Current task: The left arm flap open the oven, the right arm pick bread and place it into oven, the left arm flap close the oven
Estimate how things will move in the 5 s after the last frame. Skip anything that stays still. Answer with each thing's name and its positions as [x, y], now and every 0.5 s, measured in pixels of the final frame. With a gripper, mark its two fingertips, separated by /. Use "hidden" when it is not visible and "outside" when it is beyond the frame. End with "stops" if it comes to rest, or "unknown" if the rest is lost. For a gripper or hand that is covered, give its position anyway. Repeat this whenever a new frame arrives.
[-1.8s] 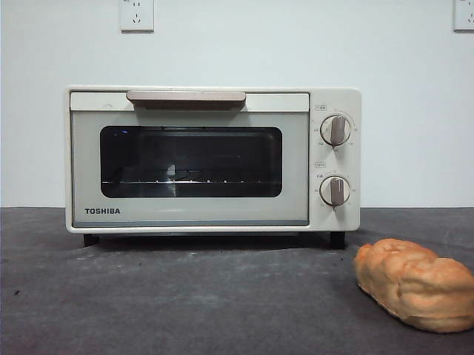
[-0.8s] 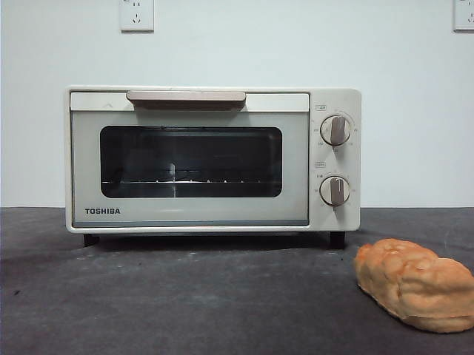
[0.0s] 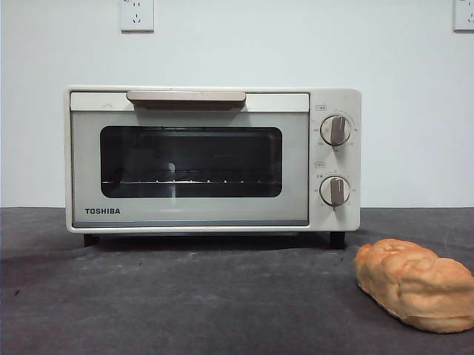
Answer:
golden bread loaf: [416, 285] [416, 285] [416, 285] [416, 286] [414, 272] [409, 208] [420, 150] [431, 129] [434, 125] stops
oven door with glass window: [190, 158] [190, 158] [190, 158] [190, 158] [190, 158] [190, 158] [190, 158] [190, 158] [190, 158] [189, 157] [183, 167]
left gripper: outside outside outside outside outside outside [120, 41]/[124, 35] [159, 75]/[163, 69] [173, 92]/[179, 88] [185, 94]/[190, 89] [187, 127]/[194, 121]
right gripper: outside outside outside [370, 261]/[434, 257] [371, 264]/[422, 246] [368, 196]/[418, 182] [383, 137]/[438, 125] [396, 115]/[454, 105] [399, 112]/[458, 101] stops

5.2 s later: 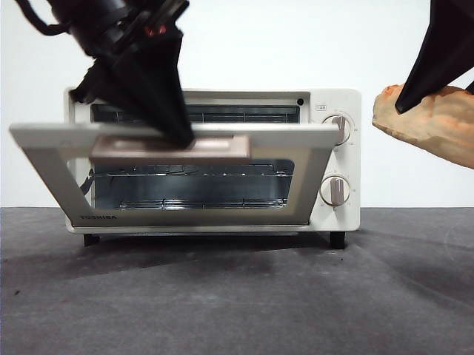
golden bread loaf: [434, 125] [430, 125] [393, 102] [284, 122] [227, 155] [220, 168] stops
oven door with glass window: [181, 173] [179, 250] stops
left gripper: [185, 146]/[193, 140] [165, 161]/[176, 155] [97, 117]/[105, 110] outside outside outside outside outside [0, 96]/[1, 93] [1, 94]/[4, 90] [7, 150]/[14, 145]
right gripper: [399, 112]/[458, 101] [395, 110]/[455, 100] [355, 88]/[413, 81] [255, 109]/[302, 111] [208, 142]/[246, 149] [202, 153]/[244, 166] [196, 132]/[253, 152] [249, 67]/[287, 84] [335, 33]/[340, 39] [349, 45]/[355, 52] [351, 45]/[356, 53]

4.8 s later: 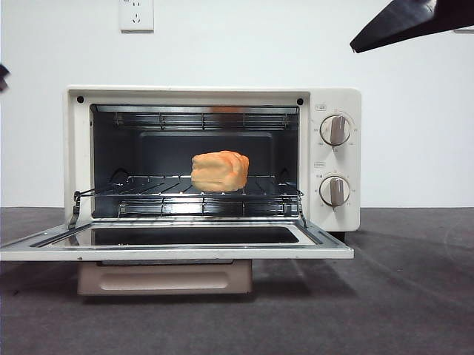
golden bread loaf: [220, 172] [220, 172] [222, 169] [222, 159] [221, 160] stops
oven door with glass window: [179, 250] [179, 250] [179, 241] [183, 188] [188, 160] stops
left gripper: [2, 91]/[7, 87] [14, 223]/[22, 216] [30, 265]/[38, 257] [58, 215]/[64, 207] [73, 168]/[77, 161] [73, 126]/[76, 119] [54, 74]/[59, 66] [31, 32]/[37, 25] [16, 8]/[23, 1] stops
right gripper: [350, 45]/[355, 53] [351, 46]/[356, 53] [351, 46]/[356, 53] [351, 46]/[356, 53] [352, 46]/[357, 54] [355, 45]/[360, 53] [353, 36]/[357, 44] [352, 31]/[357, 40] [348, 26]/[354, 35] [329, 9]/[337, 20] [327, 5]/[334, 16]

